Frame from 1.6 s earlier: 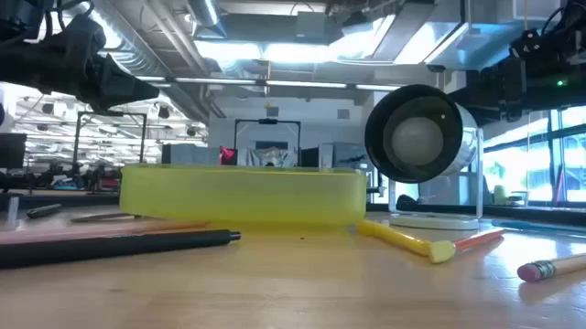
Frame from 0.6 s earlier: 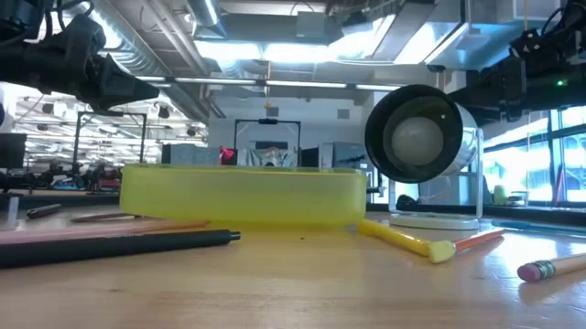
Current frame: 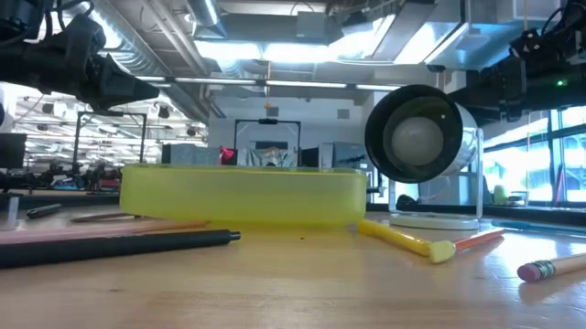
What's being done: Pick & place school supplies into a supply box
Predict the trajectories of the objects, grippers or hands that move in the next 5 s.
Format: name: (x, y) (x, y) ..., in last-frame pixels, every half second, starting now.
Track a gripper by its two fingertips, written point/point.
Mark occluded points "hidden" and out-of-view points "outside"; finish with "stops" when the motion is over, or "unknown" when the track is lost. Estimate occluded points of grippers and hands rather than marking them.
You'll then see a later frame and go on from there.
robot's left gripper: (158, 95)/(158, 94) (158, 95)/(158, 94) (158, 95)/(158, 94) (159, 95)/(159, 95) (157, 95)/(159, 91) (155, 91)/(160, 76) (171, 102)/(181, 93) (99, 131)/(117, 128) (64, 155)/(85, 156) (56, 172)/(74, 175) (73, 188)/(88, 191)

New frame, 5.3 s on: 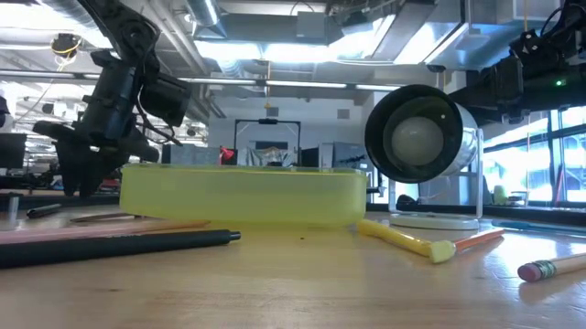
black pen: (44, 211) (44, 211) (44, 211) (44, 211) (43, 212) (45, 211) (49, 210) (59, 210) (83, 208) (110, 192) (186, 143)
robot's left gripper: (68, 195)/(80, 199) (46, 189)/(63, 196) (46, 190)/(75, 199) (22, 202)/(53, 211) (26, 212)/(52, 218) (45, 216)/(59, 219) (55, 219)/(60, 219) (60, 220)/(60, 220) (108, 213)/(107, 213) (113, 203)/(114, 202) (219, 115)/(219, 114)

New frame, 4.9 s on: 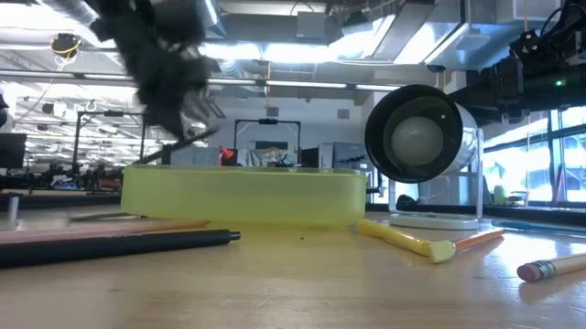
black pen: (173, 148) (236, 122) hidden hidden hidden hidden hidden hidden hidden hidden hidden
robot's left gripper: (193, 141)/(193, 139) (249, 121)/(249, 120) (259, 167)/(259, 165) (245, 212)/(244, 211) (247, 208)/(246, 206) (253, 181)/(250, 175) (254, 94)/(252, 85) (244, 86)/(240, 79) (236, 90)/(231, 83) stops
robot's right gripper: (443, 101)/(452, 111) (443, 101)/(452, 111) (443, 101)/(452, 111) (443, 101)/(452, 111) (443, 101)/(452, 111) (443, 94)/(452, 106) (457, 38)/(458, 69) (523, 86)/(548, 111) (547, 131)/(559, 137) (531, 133)/(543, 139) (529, 190)/(548, 191)

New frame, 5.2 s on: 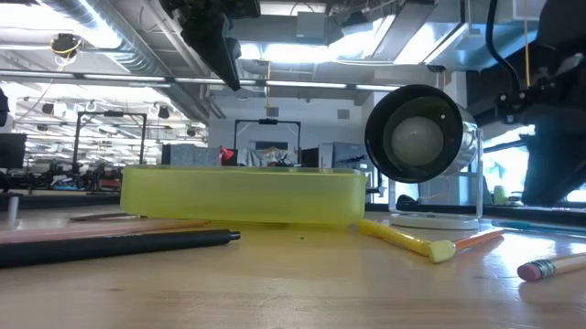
blue pen: (544, 228) (544, 228) (544, 228) (544, 228) (544, 228) (545, 228) (542, 199) (503, 54) hidden hidden hidden
robot's left gripper: (237, 89)/(232, 83) (237, 89)/(232, 83) (239, 88)/(235, 82) (239, 88)/(235, 82) (239, 88)/(235, 82) (239, 89)/(235, 82) (239, 89)/(235, 82) (242, 86)/(238, 79) outside outside outside
robot's right gripper: (527, 206)/(545, 208) (521, 205)/(528, 208) (517, 205)/(527, 208) (517, 230)/(533, 228) (526, 235)/(532, 233) (527, 231)/(529, 231) (539, 227)/(540, 228) (538, 83)/(537, 90) outside outside outside

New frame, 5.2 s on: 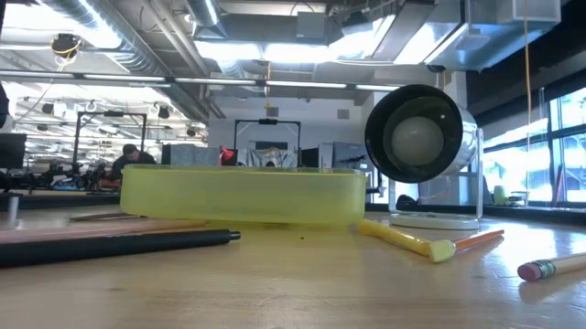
blue pen: hidden hidden hidden (328, 18) (277, 110) hidden hidden hidden hidden hidden hidden
robot's left gripper: outside outside outside (333, 18)/(333, 17) (261, 126)/(260, 126) (225, 189)/(224, 188) (221, 194)/(220, 194) (229, 194)/(228, 193) (229, 194)/(228, 193) (234, 195)/(230, 191) (235, 195)/(231, 190)
robot's right gripper: outside outside outside outside outside outside (471, 26)/(488, 51) outside outside outside outside

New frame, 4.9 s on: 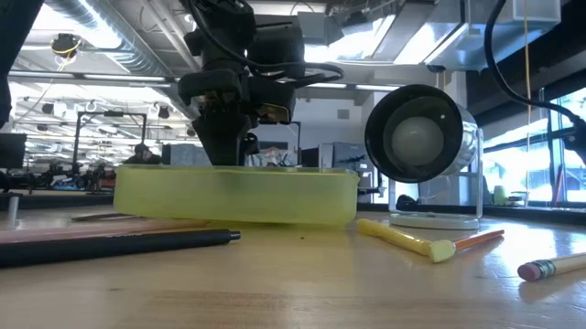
black marker: hidden hidden hidden (520, 58) hidden (305, 11) (305, 9) (306, 5) (306, 3) (316, 9) (331, 18)
robot's left gripper: (235, 195)/(230, 190) (229, 194)/(224, 188) (258, 152)/(256, 145) (310, 67)/(307, 54) outside outside outside outside outside outside (313, 55)/(313, 53)
robot's right gripper: outside outside outside (430, 3)/(432, 9) outside outside outside outside outside outside outside/(390, 5)

